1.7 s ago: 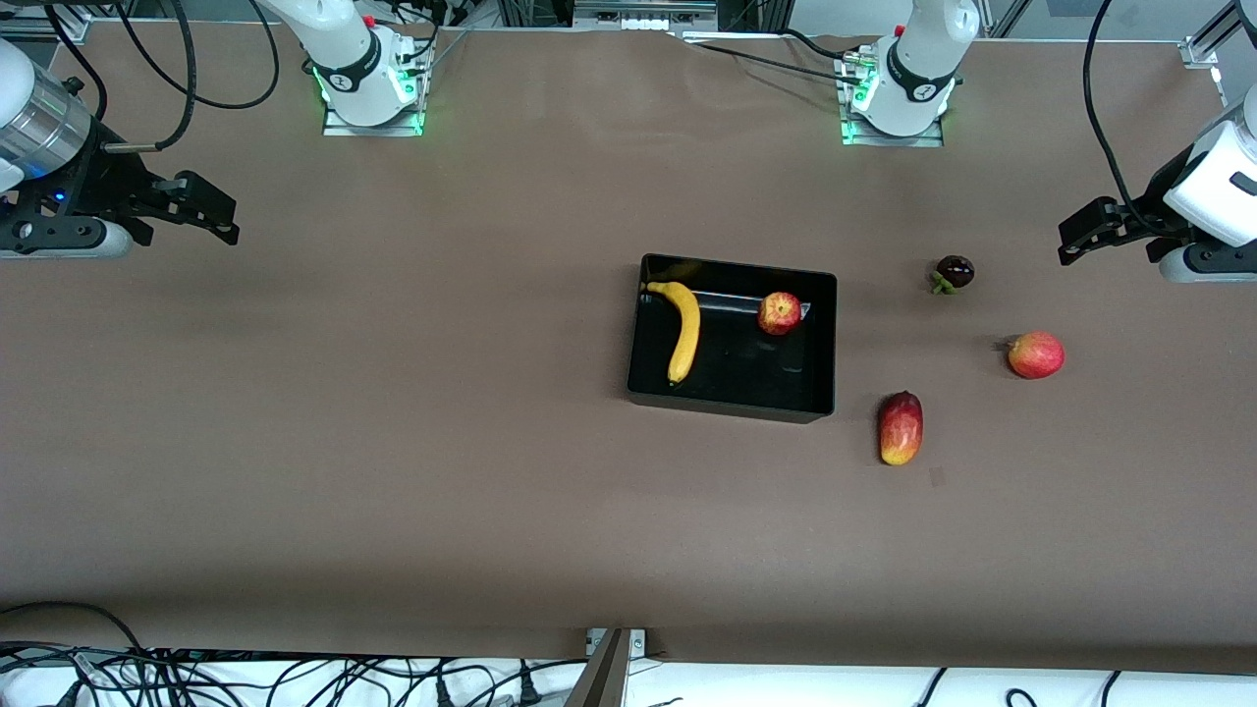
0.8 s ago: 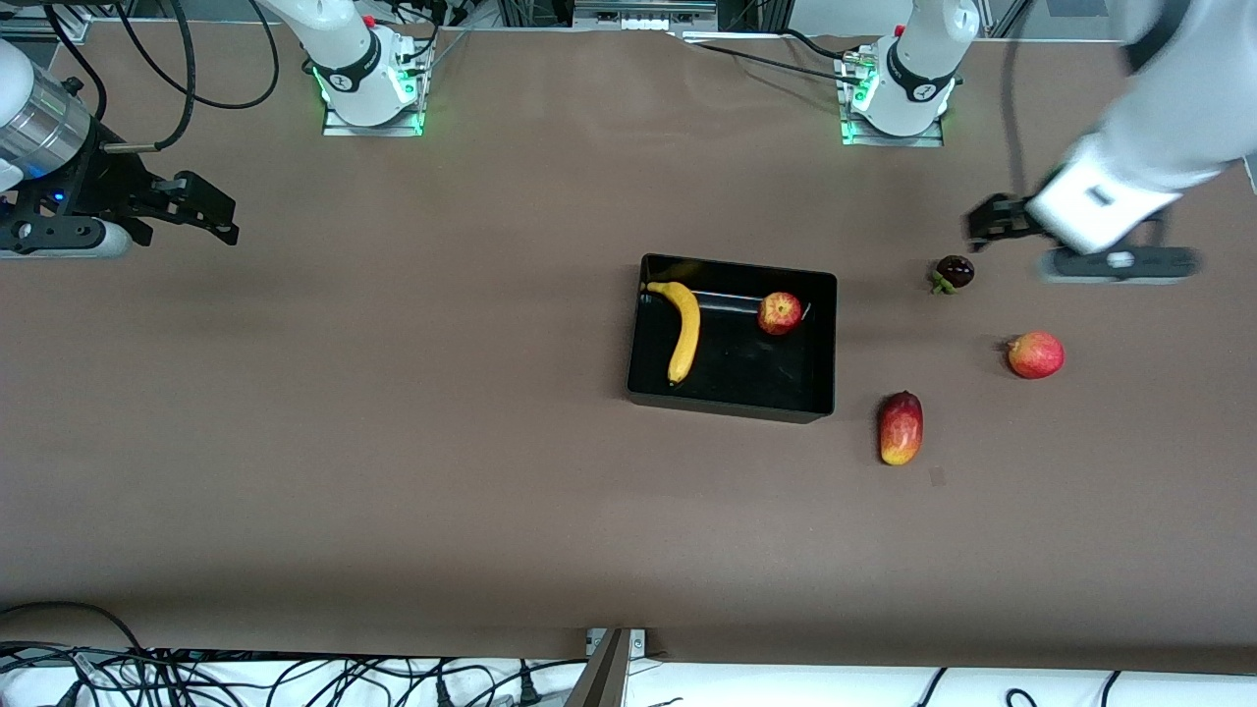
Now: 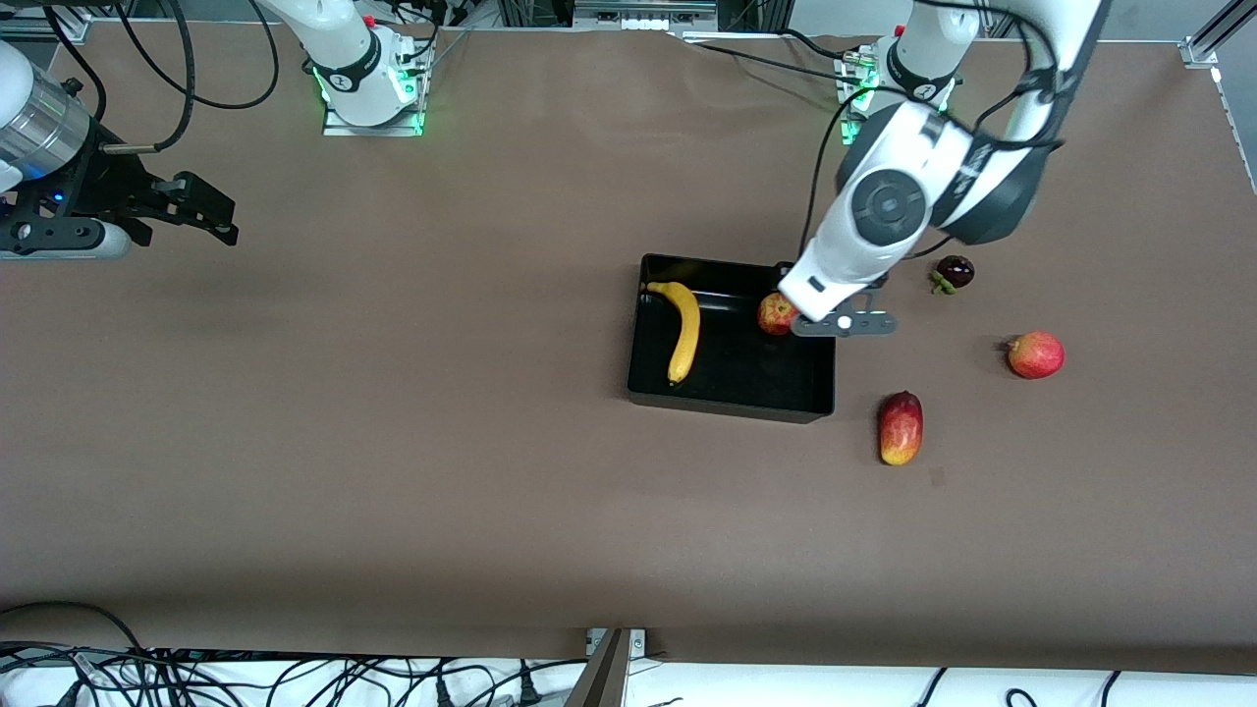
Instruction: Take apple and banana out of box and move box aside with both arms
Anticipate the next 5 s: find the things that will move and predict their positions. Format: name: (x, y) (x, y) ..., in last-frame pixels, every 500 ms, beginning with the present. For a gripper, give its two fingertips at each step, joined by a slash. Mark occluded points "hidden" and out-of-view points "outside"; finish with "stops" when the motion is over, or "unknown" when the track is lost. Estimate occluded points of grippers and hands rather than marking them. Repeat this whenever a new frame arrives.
red-yellow apple: (780, 312) hidden hidden hidden hidden (926, 319) hidden hidden (892, 306) stops
robot's left gripper: (787, 288)/(846, 287) (766, 308)/(820, 309) (757, 312)/(808, 312) (755, 316)/(795, 315) (787, 304)/(827, 301) (916, 320)/(959, 325) (868, 311)/(903, 318) (871, 301)/(907, 308) (888, 306)/(942, 314) (865, 314)/(930, 324) (746, 311)/(804, 317)
robot's right gripper: (153, 239)/(232, 239) (153, 239)/(232, 239) (153, 239)/(232, 239) (153, 239)/(232, 239) (153, 239)/(232, 239) (154, 240)/(232, 239) (161, 240)/(239, 239) (160, 239)/(238, 238) (161, 239)/(239, 238) (162, 250)/(240, 248) (214, 291)/(286, 288)

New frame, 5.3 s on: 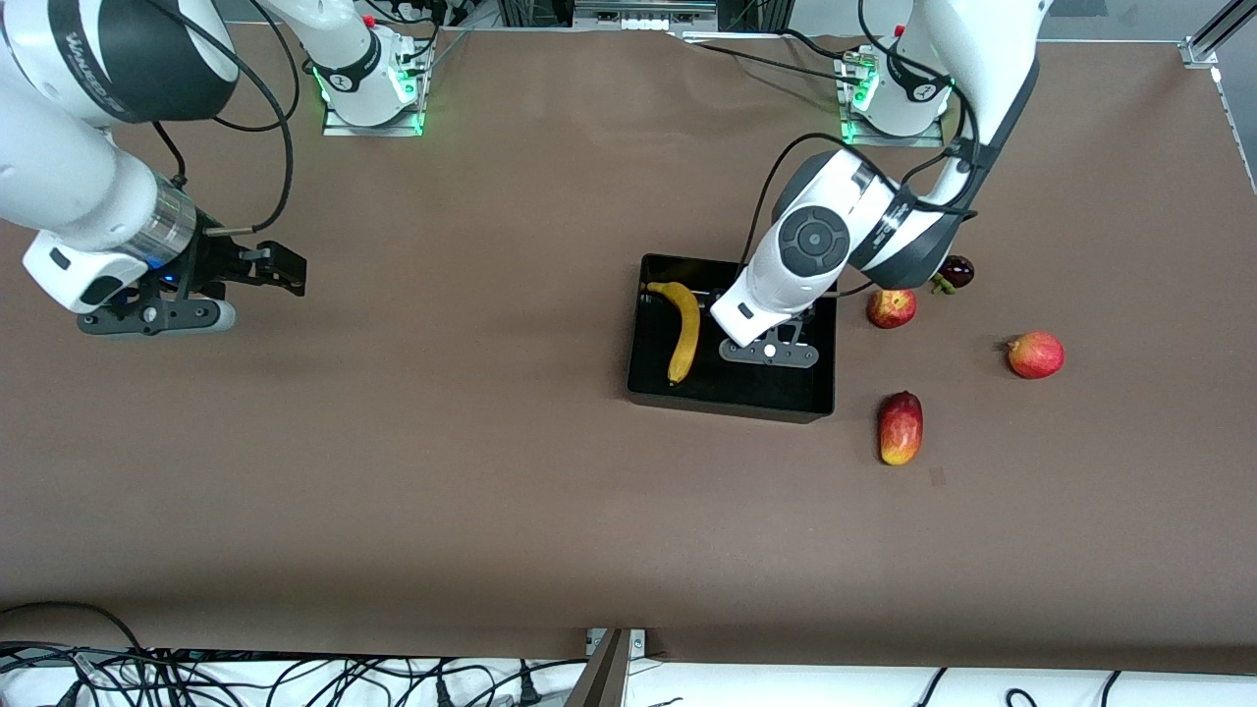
yellow banana: (683, 328) (683, 328) (683, 328) (683, 328) (683, 328) (695, 325) (785, 345) (894, 370) (1003, 396) (993, 408) (988, 410)
robot's left gripper: (722, 317)/(777, 321) (713, 326)/(768, 329) (710, 326)/(765, 329) (687, 330)/(738, 334) (673, 342)/(710, 347) (686, 341)/(704, 344) (753, 333)/(775, 335) (953, 392)/(975, 400) (994, 416)/(1013, 424) (983, 424)/(1002, 429) (980, 433)/(1017, 438)
robot's right gripper: (225, 293)/(298, 289) (205, 274)/(281, 266) (195, 246)/(272, 238) (194, 246)/(271, 238) (193, 246)/(270, 238) (192, 247)/(270, 239) (201, 247)/(278, 238) (300, 261)/(370, 254) (507, 306)/(568, 312) (595, 322)/(646, 332) (621, 323)/(649, 329)

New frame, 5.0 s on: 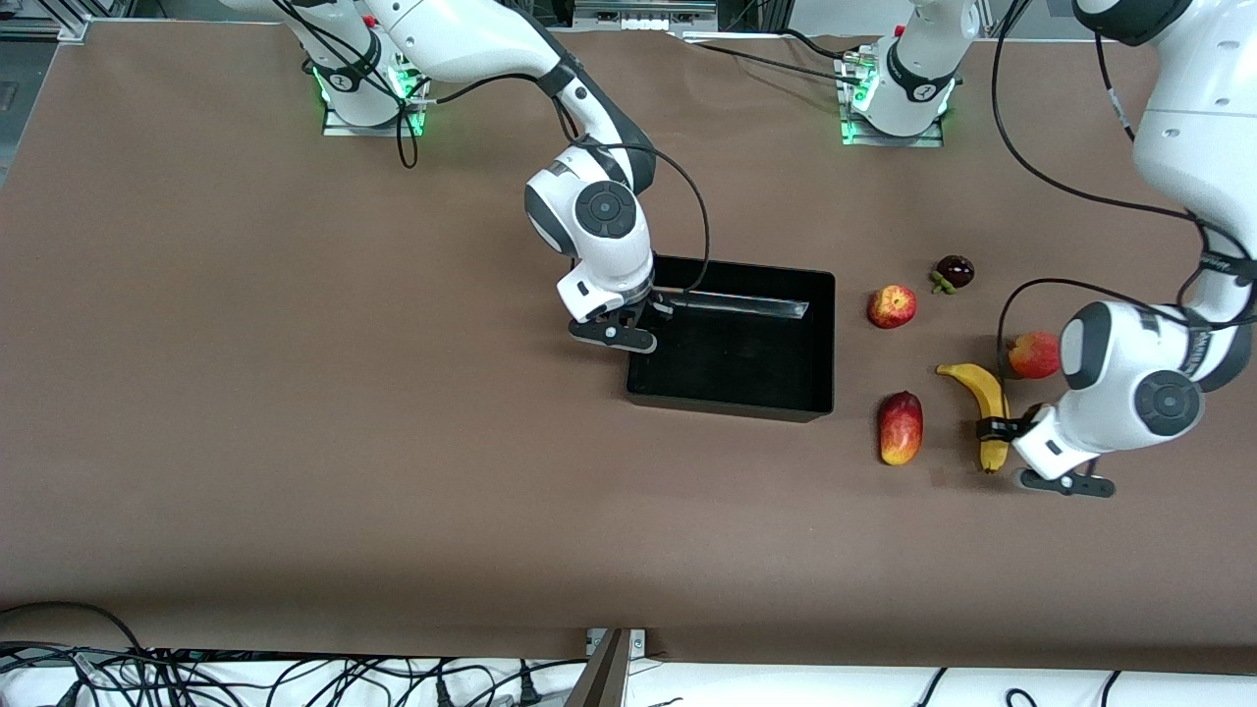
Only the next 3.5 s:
black plastic box: (733, 338) (706, 353) (552, 365) (417, 367) (369, 358) (348, 353) stops
robot's left gripper: (984, 436)/(1025, 441) (1054, 409)/(1127, 415) (1067, 327)/(1149, 333) (1067, 262)/(1147, 266) (1057, 235)/(1136, 236) (1065, 245)/(1145, 243) (1060, 256)/(1139, 255) (1060, 255)/(1139, 254)
robot's right gripper: (623, 324)/(647, 329) (618, 339)/(621, 339) (455, 367)/(458, 367) (267, 387)/(270, 386) (243, 367)/(248, 366) (200, 364)/(245, 357) (156, 304)/(224, 295) (169, 259)/(242, 249)

